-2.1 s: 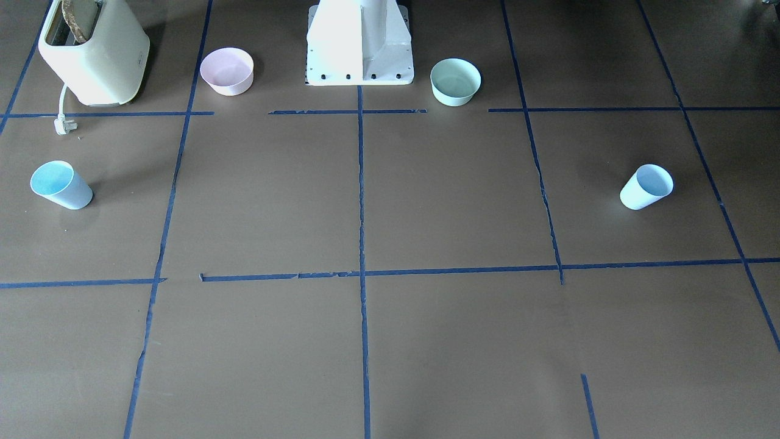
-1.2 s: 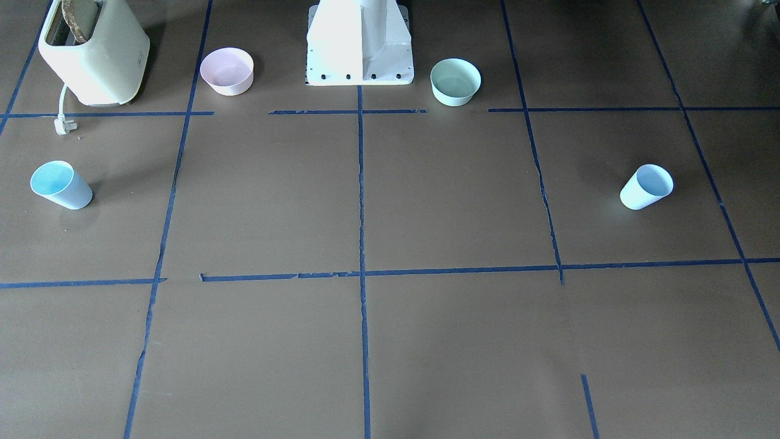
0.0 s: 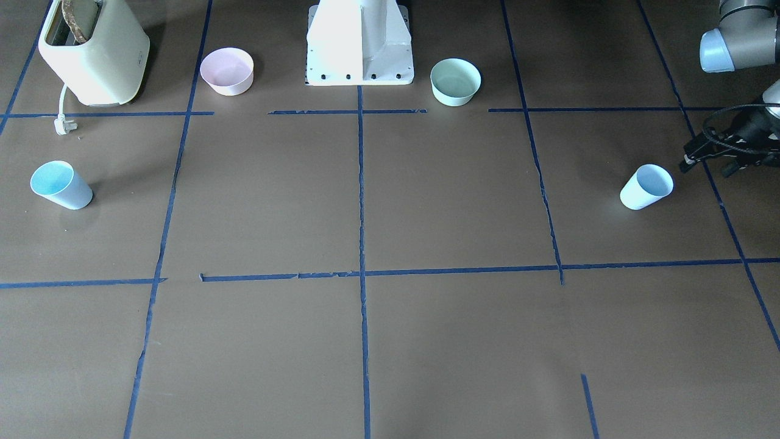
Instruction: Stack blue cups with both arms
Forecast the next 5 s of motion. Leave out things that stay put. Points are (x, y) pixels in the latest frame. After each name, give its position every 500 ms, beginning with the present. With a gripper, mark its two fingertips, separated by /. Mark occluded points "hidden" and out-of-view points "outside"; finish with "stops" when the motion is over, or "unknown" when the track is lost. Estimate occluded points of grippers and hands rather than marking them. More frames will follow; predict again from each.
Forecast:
pale blue cup: (646, 187) (646, 187) (646, 187) (642, 185) (619, 184) (554, 204) (429, 197) (393, 198) (362, 200) stops
robot's left gripper: (718, 176)/(680, 171) (698, 181)/(661, 180) (677, 187)/(642, 187) (655, 191)/(651, 191) (630, 189)/(628, 188) (562, 211)/(560, 211) (442, 201)/(441, 201) (377, 197)/(376, 197) (377, 198)/(374, 199) (392, 190)/(359, 194) (451, 177)/(406, 179)

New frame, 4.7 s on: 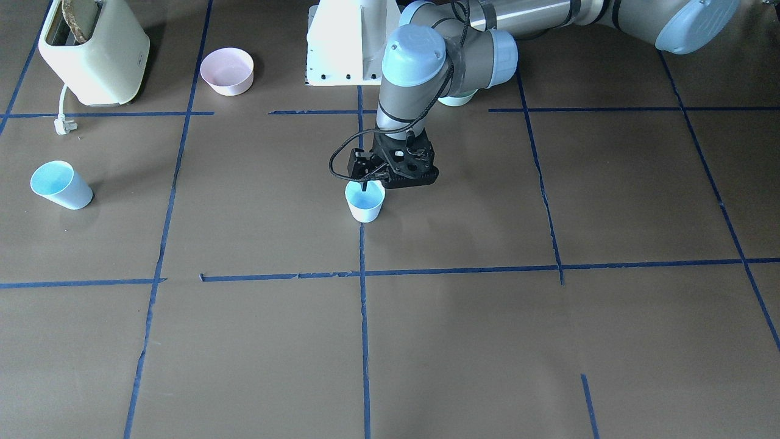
light blue cup: (61, 184) (61, 184) (61, 184) (61, 184) (61, 184) (61, 184) (61, 184) (61, 184) (81, 191) (104, 199) (187, 189)
robot's left gripper: (403, 185)/(362, 189) (495, 178)/(449, 177) (671, 194)/(620, 184) outside/(777, 169) outside stops
robot's right gripper: outside outside outside outside outside (32, 180)/outside (52, 180)/(7, 185) (62, 187)/(25, 192) (54, 192)/(51, 192) (81, 203)/(79, 203) (183, 201)/(181, 201)

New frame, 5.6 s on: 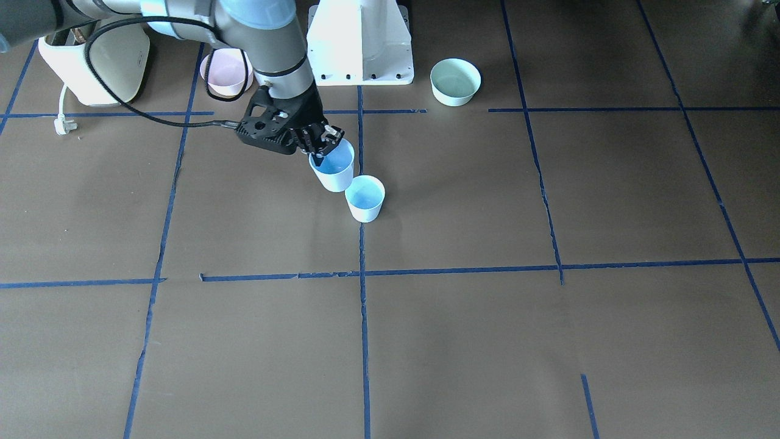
light blue cup: (333, 165) (359, 162) (363, 171) (364, 181) (366, 191) stops
robot's right gripper: (321, 166)/(319, 165) (347, 162)/(346, 161) (349, 174)/(348, 174) (349, 177)/(347, 177) (361, 182)/(328, 174) (282, 214)/(233, 208) (86, 234)/(29, 241) outside outside stops

